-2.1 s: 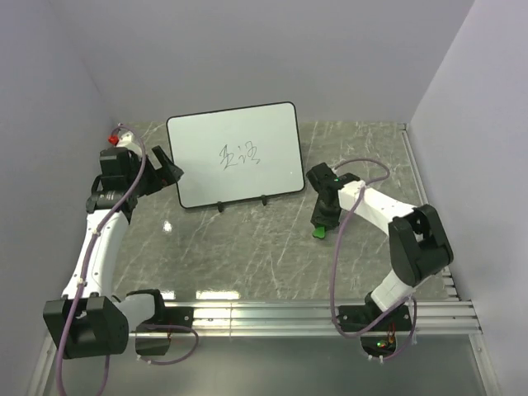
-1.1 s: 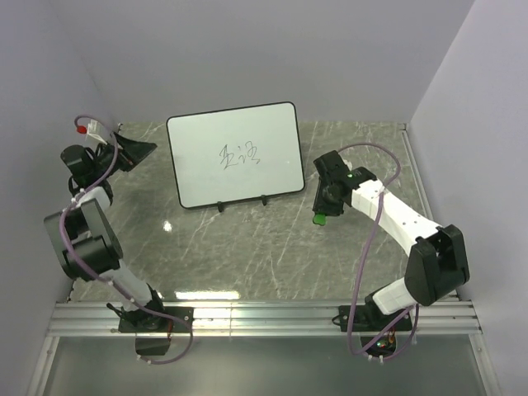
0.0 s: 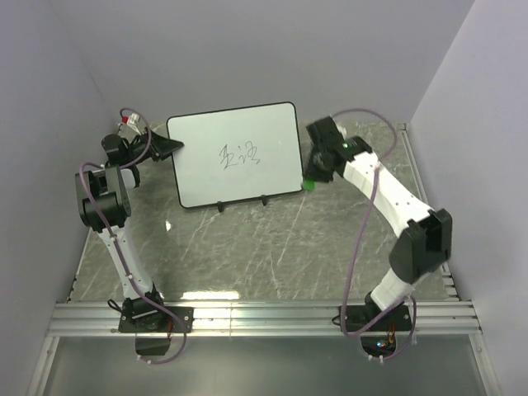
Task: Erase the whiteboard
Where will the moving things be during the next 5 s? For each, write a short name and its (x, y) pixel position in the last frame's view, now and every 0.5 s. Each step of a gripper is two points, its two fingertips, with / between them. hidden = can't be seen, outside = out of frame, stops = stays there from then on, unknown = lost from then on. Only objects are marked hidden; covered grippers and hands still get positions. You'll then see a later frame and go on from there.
green and black eraser: (310, 181) (250, 145) (219, 146) (224, 153) (234, 162) (222, 151) (232, 155) (229, 154) (230, 156) (246, 163) (257, 135)
robot's left gripper: (181, 146)/(183, 143) (185, 156)/(186, 154) (188, 156)/(189, 155) (187, 159)/(188, 158) stops
robot's right gripper: (305, 177)/(313, 179) (240, 148)/(248, 149) (210, 143)/(217, 144) (220, 141)/(227, 143) (238, 167)/(245, 169) (215, 138)/(222, 141) (239, 155)/(246, 158) (224, 143)/(231, 146) (233, 151)/(239, 155) (239, 165)/(245, 169) (255, 127)/(260, 132)

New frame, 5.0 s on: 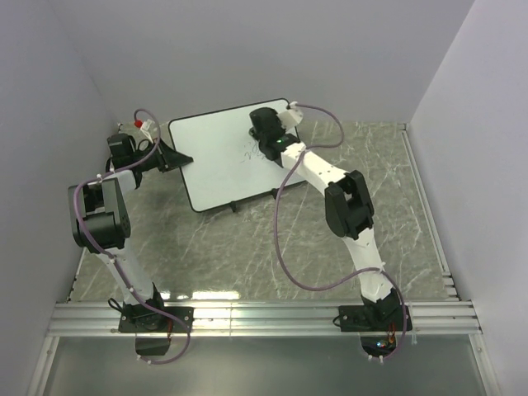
green and black eraser: (258, 133) (259, 138) (228, 162) (271, 148) (252, 157) (246, 167) (260, 154) (233, 156) (247, 159) (275, 159) (290, 169)
robot's right gripper: (258, 126)/(263, 131) (257, 133)/(261, 138) (225, 158)/(230, 163) (284, 142)/(287, 148) (235, 155)/(240, 160) (253, 164)/(257, 169) (271, 148)/(274, 154) (224, 152)/(228, 158) (255, 155)/(258, 161) (272, 154)/(275, 160) (298, 154)/(303, 160)

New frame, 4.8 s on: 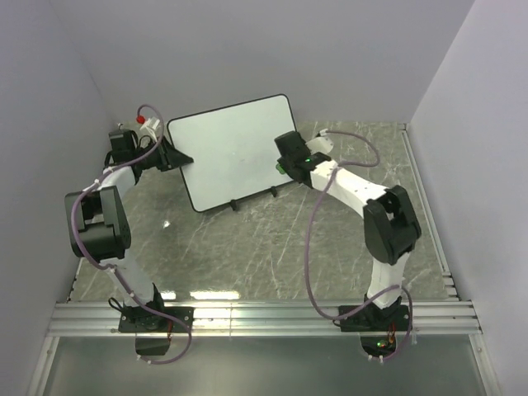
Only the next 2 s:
green and black eraser: (285, 166) (299, 173) (310, 178) stops
robot's left gripper: (189, 160)/(192, 159) (175, 164)/(180, 163) (155, 151)/(163, 148) (143, 144)/(154, 138) (143, 173)/(163, 160)
robot's right gripper: (286, 160)/(291, 165) (308, 167)/(313, 172) (303, 190)/(323, 204) (311, 178)/(332, 194) (319, 169)/(341, 179)

